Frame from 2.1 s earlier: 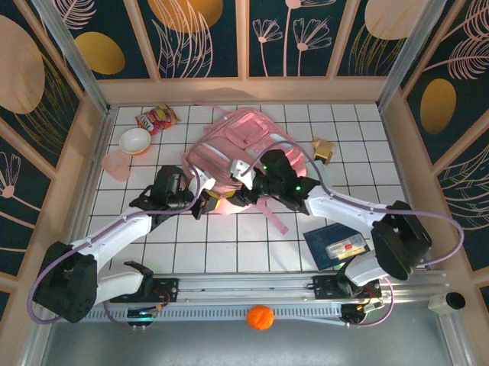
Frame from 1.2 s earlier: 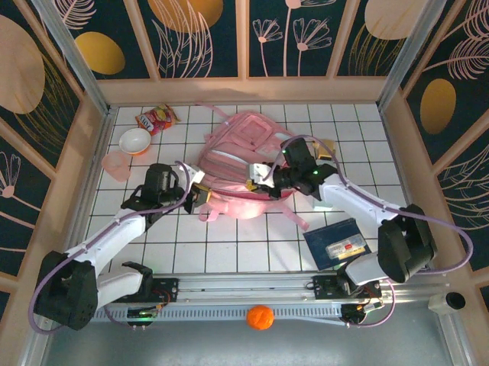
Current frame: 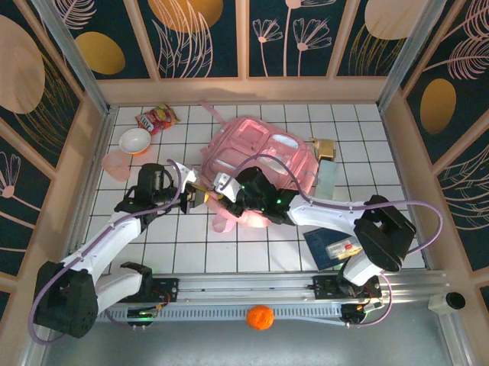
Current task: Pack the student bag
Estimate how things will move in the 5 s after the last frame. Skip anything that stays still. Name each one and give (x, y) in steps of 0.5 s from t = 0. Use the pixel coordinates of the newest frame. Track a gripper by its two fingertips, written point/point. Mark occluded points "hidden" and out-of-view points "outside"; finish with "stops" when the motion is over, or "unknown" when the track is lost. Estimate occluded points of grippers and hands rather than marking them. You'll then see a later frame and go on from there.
pink backpack: (258, 170) (258, 175) (261, 178) (253, 180) (245, 183) stops
dark blue book: (337, 244) (337, 244) (337, 244) (337, 244) (337, 244) (337, 244) (336, 244) (331, 239) (320, 224) (320, 223) (318, 218)
small clear plastic case: (346, 247) (346, 247) (346, 247) (346, 247) (346, 247) (346, 247) (345, 247) (338, 239) (319, 210) (316, 208) (316, 201)
light blue pencil case: (325, 185) (325, 185) hidden hidden (325, 185) (325, 185) (325, 185) (324, 184) (317, 178) (318, 177) (321, 171)
robot's left gripper: (207, 192)/(207, 192) (203, 179)/(203, 179) (197, 165)/(209, 170) (172, 150)/(192, 154) (176, 161)/(194, 164) (239, 176)/(252, 184) (271, 193)/(284, 201) (275, 193)/(287, 202) (283, 191)/(293, 200) (318, 215)/(320, 220) (323, 222)/(327, 227)
robot's right gripper: (220, 195)/(220, 195) (248, 198)/(248, 197) (255, 201)/(255, 200) (224, 208)/(224, 207) (241, 208)/(243, 194) (288, 170)/(301, 173) (343, 212)/(352, 234) (333, 221)/(339, 243) (321, 182)/(329, 201) (333, 213)/(341, 231) (333, 222)/(338, 235)

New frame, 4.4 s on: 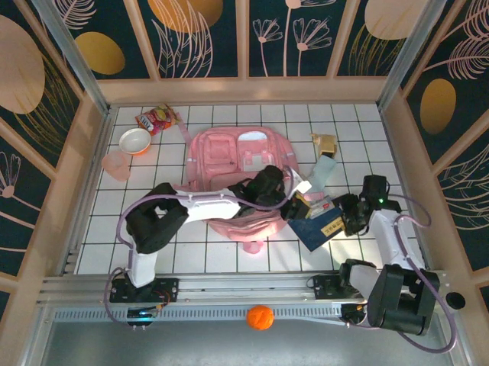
pink backpack: (243, 183) (243, 183) (243, 183) (240, 183) (230, 181) (225, 181) (222, 179) stops
dark blue book: (320, 224) (319, 219) (317, 213) (312, 207) (306, 207) (305, 206) (297, 205) (295, 204) (295, 203) (292, 201) (289, 198)
small clear plastic case: (316, 209) (316, 202) (316, 196) (313, 190) (304, 188) (301, 190) (297, 190) hidden hidden hidden hidden
light blue pencil case: (317, 178) (321, 172) (324, 167) (325, 162) stops
robot's left gripper: (308, 206)/(311, 210) (322, 225)/(325, 229) (316, 205)/(323, 212) (303, 197)/(313, 205) (288, 199)/(300, 208) (281, 202)/(293, 208) (278, 201)/(290, 205) (285, 195)/(296, 198) (287, 195)/(297, 198) (276, 191)/(287, 196) (277, 182)/(292, 190)
robot's right gripper: (334, 206)/(342, 225) (333, 220)/(339, 235) (334, 227)/(337, 235) (329, 221)/(336, 232) (320, 204)/(328, 215) (317, 212)/(322, 217) (307, 213)/(310, 218) (300, 217)/(302, 220) (295, 217)/(297, 221) (292, 219)/(294, 222) (292, 215)/(294, 218)

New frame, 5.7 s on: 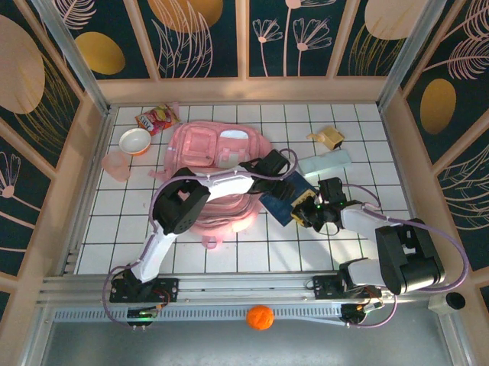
dark blue book: (290, 198) (292, 195) (285, 176) (273, 135) (273, 154) (272, 159) (276, 160) (279, 167) (270, 189) (263, 204) (261, 194)
robot's left gripper: (278, 185)/(289, 192) (283, 185)/(291, 190) (280, 190)/(282, 191) (261, 142)/(263, 143) (260, 169)/(261, 170) (257, 165)/(258, 166) (262, 166)/(262, 169) (236, 151)/(249, 177) (236, 172)/(244, 201) (247, 200)/(247, 200) (242, 193)/(242, 195)
robot's right gripper: (293, 215)/(295, 217) (293, 213)/(295, 216) (294, 208)/(298, 212) (306, 161)/(315, 166) (290, 162)/(299, 157) (285, 175)/(288, 167) (278, 177)/(278, 175) (288, 179)/(289, 178) (282, 209)/(283, 207) (274, 204)/(275, 199) (288, 200)/(293, 186)

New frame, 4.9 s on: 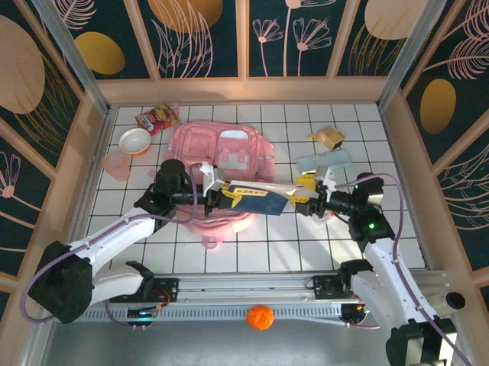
pink backpack: (219, 178) (219, 178) (219, 178) (219, 178) (219, 178) (219, 178) (219, 178) (219, 177) (223, 176) (231, 175) (233, 171)
dark blue book: (262, 197) (256, 181) (264, 190) (268, 192) (279, 181) (297, 167) (298, 171) (298, 172) (306, 171) (307, 173) (281, 184)
robot's left gripper: (241, 194)/(241, 195) (240, 179)/(240, 181) (243, 185)/(243, 187) (245, 184)/(245, 186) (242, 164)/(247, 182) (210, 177)/(218, 197) (211, 182)/(217, 204) (212, 188)/(216, 210) (217, 183)/(217, 183) (226, 157)/(226, 157) (229, 147)/(229, 147)
robot's right gripper: (289, 196)/(296, 182) (295, 195)/(303, 179) (289, 196)/(297, 183) (285, 201)/(287, 190) (293, 185)/(294, 183) (311, 173)/(312, 173) (309, 176)/(310, 176) (309, 176)/(310, 177) (316, 180)/(317, 181) (318, 177)/(319, 179) (297, 190)/(297, 191)

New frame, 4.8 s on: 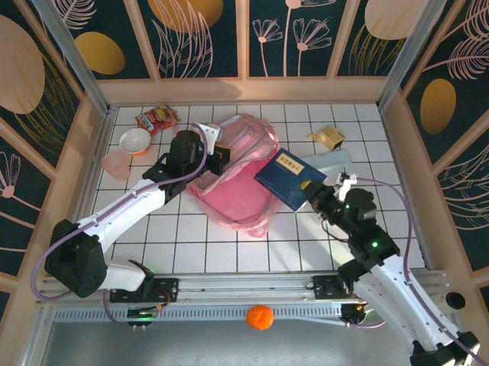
dark blue book: (290, 179) (267, 191) hidden hidden hidden hidden hidden hidden hidden hidden hidden
robot's left gripper: (228, 149)/(228, 149) (231, 146)/(231, 146) (232, 146)/(233, 146) (233, 146)/(233, 146) (233, 146)/(233, 146) (234, 150)/(234, 150) (253, 196)/(253, 197) (231, 156)/(247, 166) (188, 173)/(207, 172) (177, 181)/(193, 176) (180, 182)/(196, 177)
robot's right gripper: (303, 185)/(303, 186) (280, 193)/(281, 194) (264, 178)/(264, 179) (245, 161)/(245, 162) (244, 161)/(248, 172) (257, 183)/(263, 193) (283, 188)/(294, 194) (262, 194)/(278, 186) (242, 220)/(248, 200) (238, 219)/(240, 204) (242, 226)/(244, 204)

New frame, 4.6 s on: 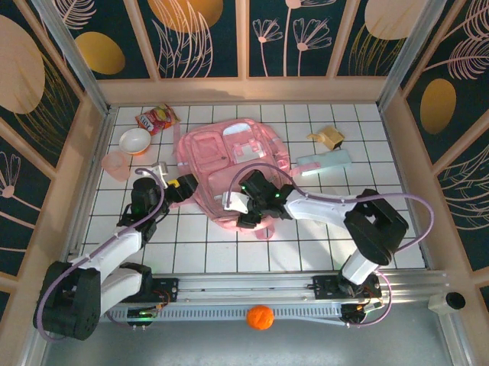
pink backpack: (235, 173) (237, 165) (239, 158) (241, 150) (243, 153) (244, 156) (244, 156) (246, 157) (249, 159) (250, 161) (244, 163)
robot's left gripper: (178, 181)/(194, 176) (180, 182)/(196, 177) (180, 180)/(195, 176) (184, 180)/(196, 183) (195, 184)/(207, 191) (199, 178)/(207, 183) (208, 182)/(208, 182) (191, 180)/(202, 185) (198, 182)/(212, 192) (209, 185)/(211, 187) (209, 187)/(209, 187)
robot's right gripper: (238, 220)/(241, 203) (242, 227)/(244, 205) (246, 203)/(247, 202) (257, 166)/(257, 165) (260, 172)/(260, 171) (261, 173)/(261, 172) (261, 172)/(261, 171) (262, 174)/(262, 173) (271, 177)/(271, 176) (271, 178)/(271, 177) (263, 182)/(263, 181)

